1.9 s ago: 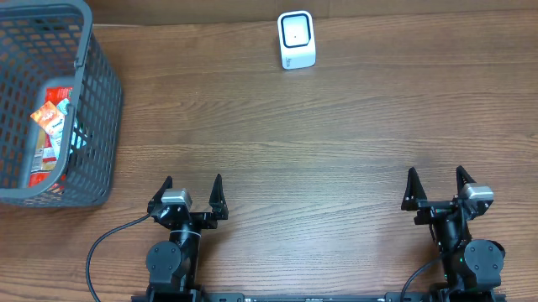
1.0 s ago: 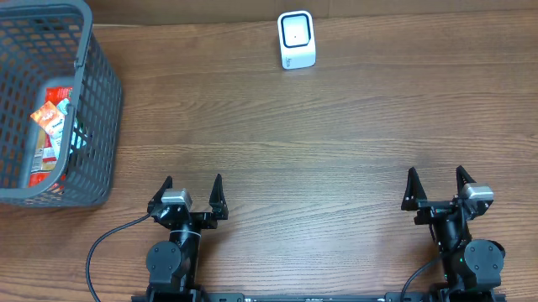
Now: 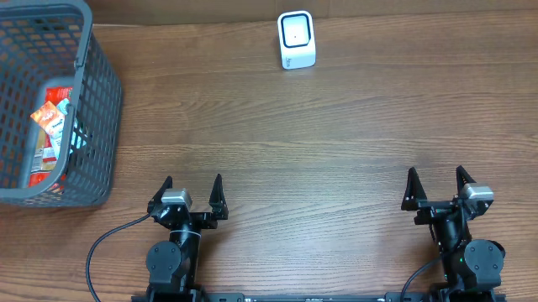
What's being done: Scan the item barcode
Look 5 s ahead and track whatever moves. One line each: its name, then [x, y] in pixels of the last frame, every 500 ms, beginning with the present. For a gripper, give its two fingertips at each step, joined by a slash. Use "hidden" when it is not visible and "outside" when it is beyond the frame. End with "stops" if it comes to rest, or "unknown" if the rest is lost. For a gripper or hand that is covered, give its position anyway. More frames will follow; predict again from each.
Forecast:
robot's left gripper: [174, 178]/[216, 177] [174, 178]/[216, 177] [174, 178]/[216, 177] [174, 178]/[216, 177] [174, 178]/[216, 177] [180, 176]/[222, 178] [172, 170]/[221, 181] [122, 61]/[193, 81] [57, 51]/[99, 37] outside/[26, 87] [28, 140]/[58, 108]

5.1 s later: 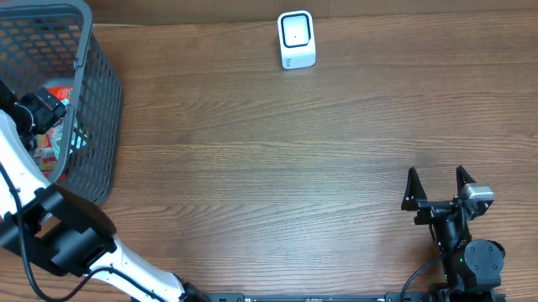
teal and orange packet: [59, 127] [59, 127] [59, 127] [59, 127] [61, 127] [61, 127] [28, 91] [37, 58] [163, 91] [258, 147] [309, 165]
robot's left gripper: [34, 142]/[63, 111] [51, 138]/[78, 110] [51, 138]/[79, 111] [55, 141]/[82, 113] [67, 143]/[85, 124] [68, 142]/[83, 127] [18, 103]/[36, 87] [39, 74]/[68, 61] [160, 101]/[188, 98] [248, 154]/[270, 157] [304, 170]/[324, 174]

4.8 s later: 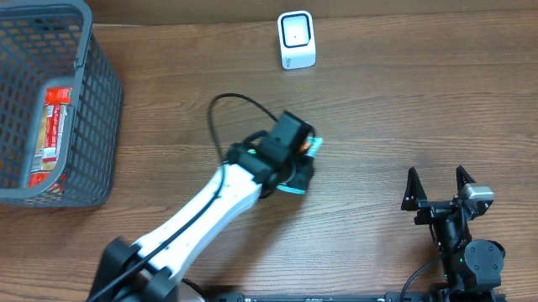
teal and orange packet: [299, 164] [324, 166] stops
robot's left gripper: [286, 168]/[306, 172] [315, 171]/[335, 175] [307, 172]/[346, 177] [315, 153]/[357, 161] [277, 138]/[298, 139] [290, 153]/[292, 153] [299, 160]/[303, 160] [300, 161]/[306, 161] [289, 148]/[290, 149] [286, 165]/[286, 165] [294, 172]/[294, 172]

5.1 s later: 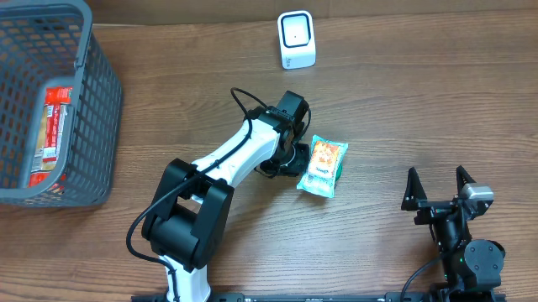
robot's left gripper: [297, 173]/[297, 173] [305, 178]/[306, 178] [305, 180]/[305, 180] [307, 175]/[308, 175] [308, 175]/[309, 175] [309, 175]/[309, 175] [237, 109]/[237, 109] [26, 44]/[68, 15] outside/[9, 79] outside/[30, 98] [6, 126]/[47, 111]

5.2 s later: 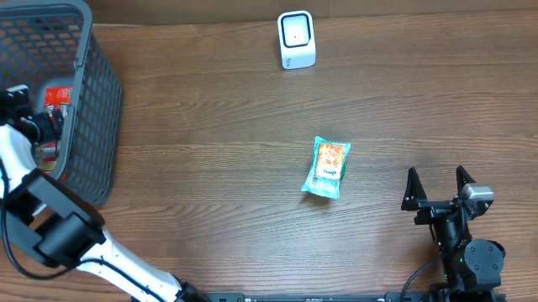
long red-ended spaghetti pack: [53, 139] [53, 139] [53, 137] [53, 139] [55, 141] [55, 141] [55, 141] [55, 141] [55, 140] [47, 134] [25, 102]
robot's left gripper: [26, 137]/[65, 125] [47, 144]/[73, 137] [51, 139]/[58, 137] outside outside [1, 93]/[11, 89] [48, 139]/[56, 135] [36, 145]/[72, 129] [43, 152]/[74, 135] [53, 138]/[56, 136] outside/[3, 91]

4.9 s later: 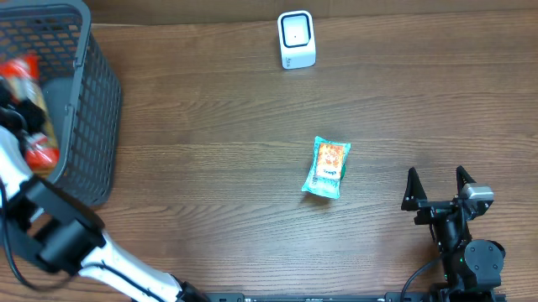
long red-ended spaghetti pack: [31, 115] [0, 50] [95, 109] [194, 156] [239, 181] [251, 189] stops
robot's left gripper: [27, 113]/[31, 111] outside [101, 108]/[105, 106] [206, 153]/[210, 152] [245, 178]/[250, 178] [238, 178]/[275, 176] [239, 164]/[258, 164] [226, 184]/[226, 184] [238, 205]/[238, 205] [242, 210]/[243, 210] [263, 126]/[302, 126]

